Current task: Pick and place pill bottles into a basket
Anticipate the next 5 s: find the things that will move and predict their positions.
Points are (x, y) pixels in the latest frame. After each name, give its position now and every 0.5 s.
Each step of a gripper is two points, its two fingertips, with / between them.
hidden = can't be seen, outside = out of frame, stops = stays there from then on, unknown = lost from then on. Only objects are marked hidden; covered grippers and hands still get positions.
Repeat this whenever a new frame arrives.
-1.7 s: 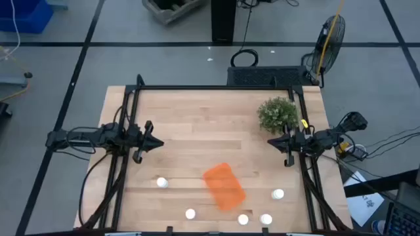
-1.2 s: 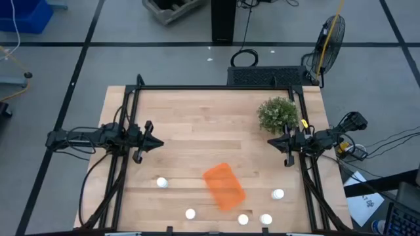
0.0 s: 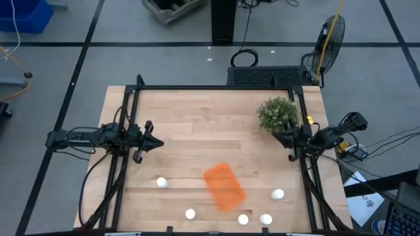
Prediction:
white pill bottle: (278, 194) (278, 194) (278, 194) (278, 194) (278, 194) (278, 194) (278, 194) (278, 194) (265, 179) (248, 162) hidden
robot's right gripper: (273, 134)/(273, 134) (269, 149)/(269, 149) (265, 169)/(264, 168) (259, 193)/(257, 178) (275, 197)/(277, 184) (277, 201)/(280, 189) (278, 199)/(281, 187) (279, 198)/(280, 191) (269, 189)/(271, 183) (248, 165)/(250, 158) (231, 168)/(231, 161)

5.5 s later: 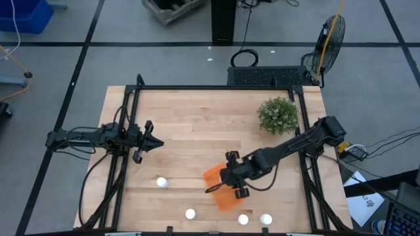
robot's right gripper: (227, 181)/(225, 174) (224, 182)/(222, 175) (222, 180)/(221, 172) (222, 180)/(220, 169) (249, 185)/(250, 173) (264, 226)/(265, 214) (267, 231)/(269, 220) (267, 229)/(269, 214) (267, 225)/(270, 212) (265, 226)/(266, 215) (265, 223)/(266, 215)

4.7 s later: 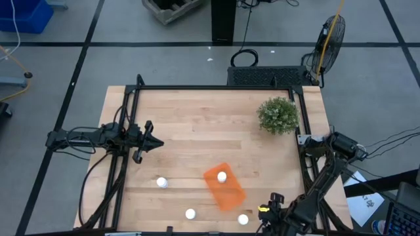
white pill bottle: (265, 218) (262, 212) (251, 202) (233, 189) hidden hidden hidden hidden (231, 193) stops
robot's right gripper: (263, 225)/(265, 214) (264, 221)/(265, 213) (254, 198)/(256, 190) (232, 190)/(232, 182) (228, 195)/(227, 188) (229, 198)/(228, 190) (227, 198)/(226, 188) (227, 200)/(225, 187) (232, 203)/(229, 190) (246, 224)/(242, 210) (244, 228)/(241, 214)

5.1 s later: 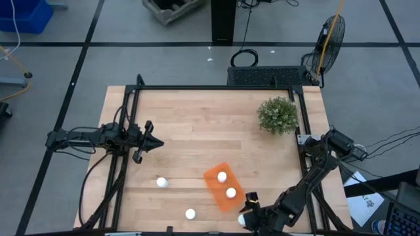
white pill bottle: (243, 219) (243, 219) (243, 219) (243, 218) (245, 213) (231, 194) (224, 187) (221, 185) (219, 184) (217, 183) (217, 182)
robot's right gripper: (243, 228)/(240, 214) (243, 228)/(240, 214) (243, 227)/(241, 214) (241, 224)/(240, 216) (245, 223)/(242, 215) (232, 199)/(230, 191) (220, 190)/(219, 182) (217, 190)/(216, 183) (215, 186)/(213, 179) (215, 188)/(213, 179) (213, 189)/(211, 176)

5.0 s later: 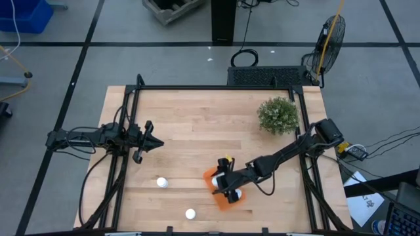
robot's left gripper: (163, 143)/(162, 144) (163, 143)/(162, 144) (162, 142)/(162, 143) (159, 136)/(159, 137) (167, 141)/(167, 143) (193, 161)/(192, 173) (193, 190)/(191, 205) (192, 207)/(189, 222) (191, 206)/(188, 222) (194, 208)/(190, 224) (197, 206)/(194, 219)
robot's right gripper: (213, 189)/(211, 176) (229, 199)/(225, 184) (258, 182)/(258, 180) (270, 166)/(270, 166) (278, 156)/(278, 156) (272, 153)/(272, 153) (268, 157)/(268, 156) stops

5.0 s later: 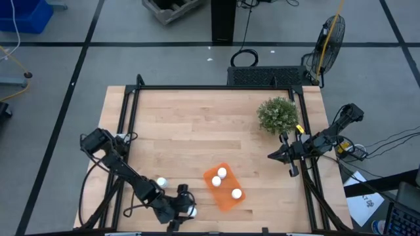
white pill bottle: (192, 212) (195, 209) (205, 201) (217, 189) (223, 185) (228, 186) stops
robot's left gripper: (197, 206)/(194, 219) (199, 208)/(197, 217) (210, 201)/(207, 210) (223, 185)/(220, 194) (228, 180)/(225, 188) (234, 182)/(232, 191) (234, 180)/(231, 191) (233, 179)/(230, 191) (205, 184)/(199, 196) (169, 180)/(167, 193) (164, 174)/(163, 186)

